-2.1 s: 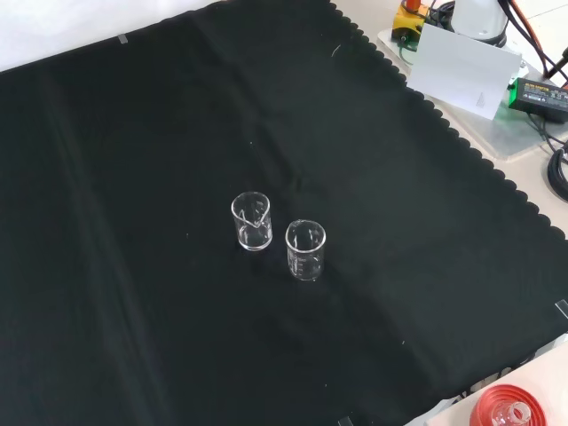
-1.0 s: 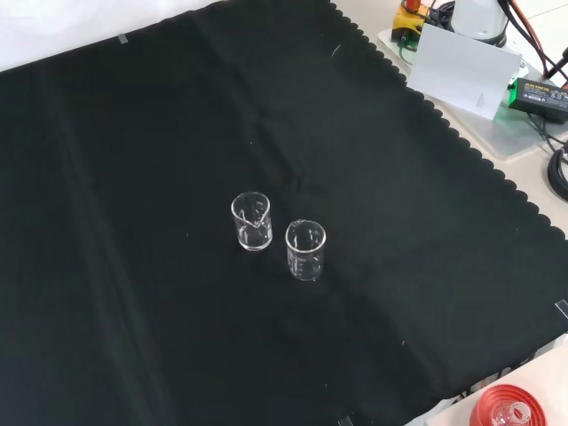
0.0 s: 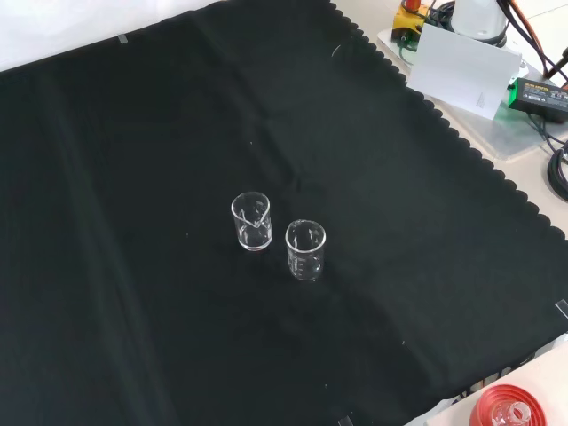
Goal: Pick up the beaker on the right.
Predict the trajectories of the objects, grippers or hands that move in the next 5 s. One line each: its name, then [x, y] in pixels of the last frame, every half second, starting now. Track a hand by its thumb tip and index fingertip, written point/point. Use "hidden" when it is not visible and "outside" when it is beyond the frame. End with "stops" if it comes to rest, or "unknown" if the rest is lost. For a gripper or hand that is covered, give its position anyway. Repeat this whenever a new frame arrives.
white and black robot hand: outside outside [267, 12]/[217, 9] [246, 38]/[199, 39] [232, 65]/[185, 65] [230, 92]/[180, 95] [233, 125]/[181, 132] [237, 144]/[186, 154] [253, 153]/[196, 167] [263, 161]/[205, 179] [267, 168]/[207, 187]

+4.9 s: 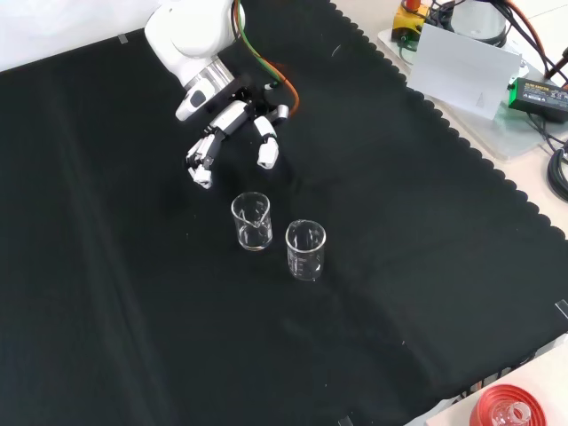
white and black robot hand: [266, 166]/[207, 185] [268, 175]/[207, 195] [270, 184]/[208, 205] [272, 193]/[209, 214] [276, 198]/[214, 220] [280, 202]/[219, 224] [283, 206]/[223, 228] [283, 210]/[224, 230] [283, 213]/[226, 231] stops

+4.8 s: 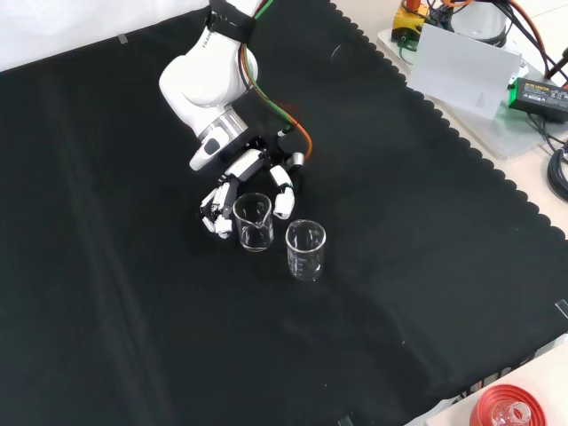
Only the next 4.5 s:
clear glass beaker: [254, 222] [254, 222] [254, 222] [254, 222] [254, 222] [256, 220] [261, 214] [261, 203] [261, 191] [261, 182]
white and black robot hand: [281, 217]/[226, 233] [279, 217]/[224, 233] [279, 217]/[225, 235] [279, 217]/[226, 236] [278, 217]/[229, 237] [281, 217]/[235, 235] [288, 212]/[241, 227] [289, 201]/[240, 215] [289, 189]/[239, 203] [289, 180]/[239, 193]

